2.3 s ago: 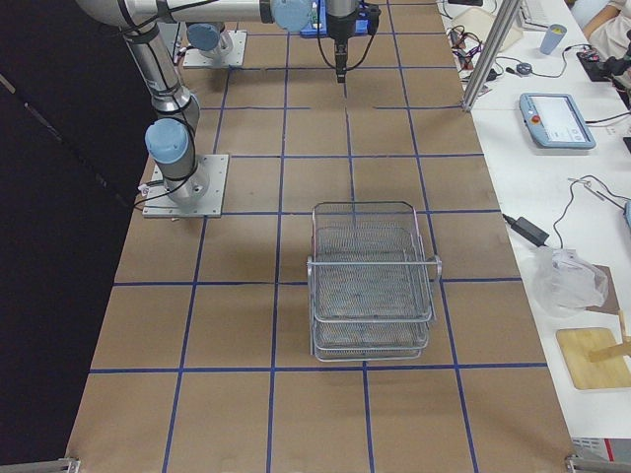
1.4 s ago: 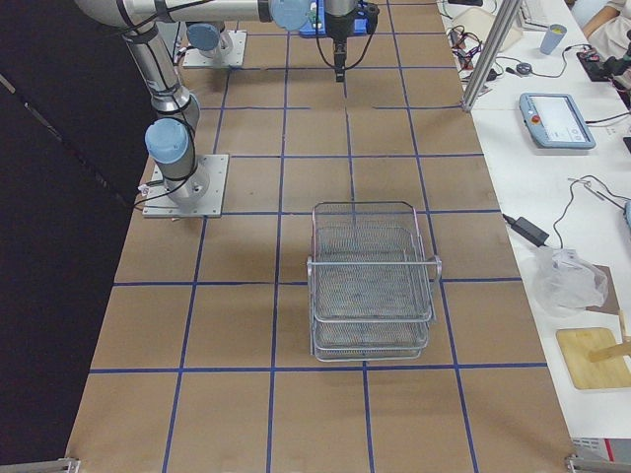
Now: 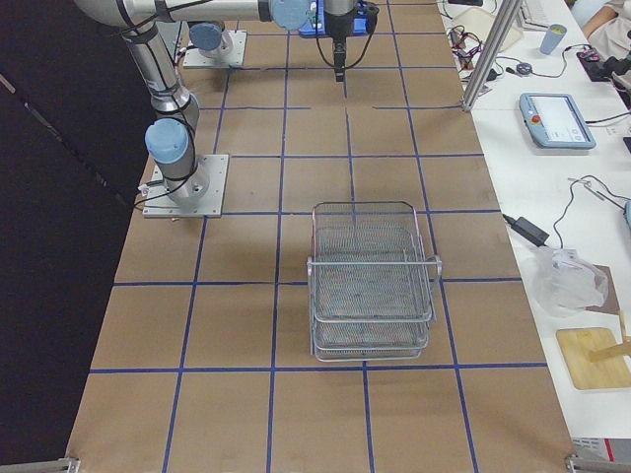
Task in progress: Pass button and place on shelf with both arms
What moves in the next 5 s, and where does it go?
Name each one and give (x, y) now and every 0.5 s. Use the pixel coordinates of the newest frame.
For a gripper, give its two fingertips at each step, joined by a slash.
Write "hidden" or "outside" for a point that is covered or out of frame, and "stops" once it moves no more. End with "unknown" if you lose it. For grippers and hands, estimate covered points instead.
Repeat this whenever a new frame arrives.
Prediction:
robot's left gripper: outside outside outside outside outside (337, 1)/outside (335, 10)/(353, 8) (333, 17)/(351, 15) (333, 20)/(349, 19) (337, 21)/(345, 20) (341, 14)/(349, 13)

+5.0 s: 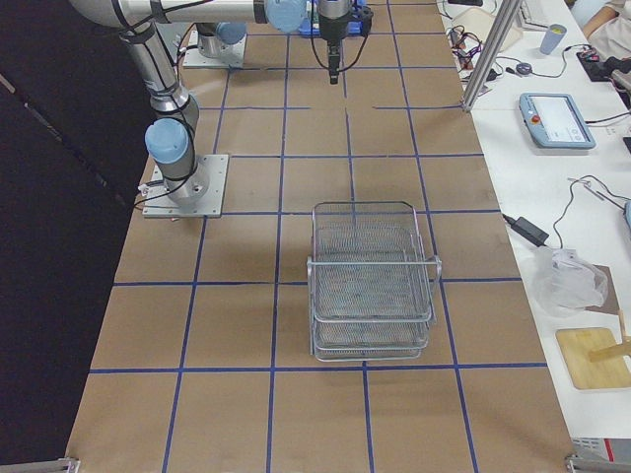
robot's left gripper: (342, 13)/(350, 13) (351, 7)/(360, 7) (351, 15)/(361, 15) (347, 27)/(358, 27) (341, 40)/(352, 40) (334, 43)/(346, 43) (331, 43)/(343, 43) (328, 44)/(340, 44) stops
robot's right gripper: (334, 65)/(334, 84) (327, 55)/(334, 75) (318, 55)/(338, 70) (315, 60)/(341, 70) (310, 61)/(338, 65) (310, 63)/(338, 61) (314, 59)/(343, 58) (317, 54)/(345, 56) stops

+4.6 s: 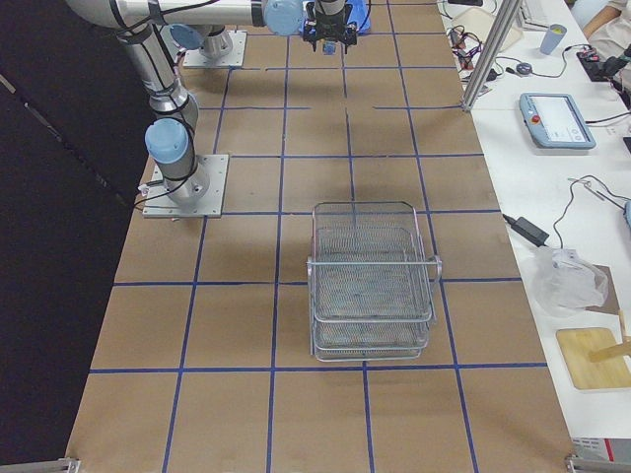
red push button with blue base: (329, 44) (330, 42) (330, 40) (331, 37) (333, 37) (334, 36) (334, 36) (340, 45) (350, 82) (356, 145) (356, 172)
robot's left gripper: (324, 43)/(337, 44) (324, 41)/(336, 42) (324, 41)/(336, 42) (324, 41)/(336, 41) (322, 39)/(338, 40) (325, 37)/(340, 37) (327, 33)/(344, 32) (341, 23)/(363, 20) (343, 11)/(366, 9) outside outside
robot's right gripper: (317, 50)/(345, 52) (318, 50)/(344, 52) (324, 51)/(338, 52) (326, 50)/(338, 50) (327, 50)/(338, 50) (329, 50)/(337, 50) (329, 50)/(337, 50) (334, 53)/(342, 53) (347, 80)/(356, 80) (352, 142)/(361, 142) (353, 218)/(363, 218)

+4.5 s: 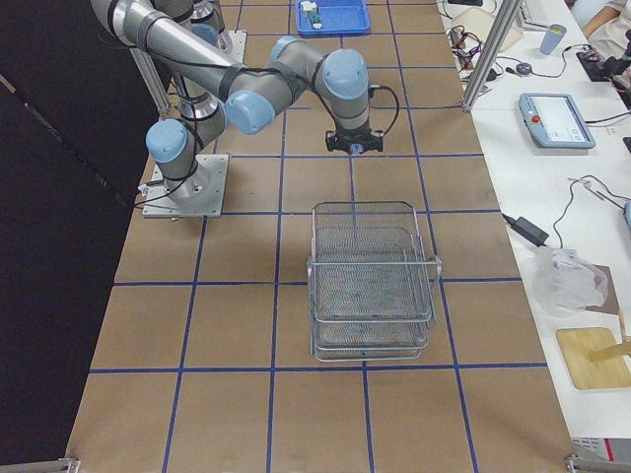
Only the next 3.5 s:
red push button with blue base: (356, 145) (356, 172) (355, 199) (355, 226) stops
robot's right gripper: (352, 140)/(361, 140) (353, 217)/(363, 217) (350, 229)/(359, 231) (337, 223)/(370, 229) (336, 163)/(367, 174) (335, 98)/(361, 113) (335, 69)/(353, 85) (350, 58)/(355, 78)

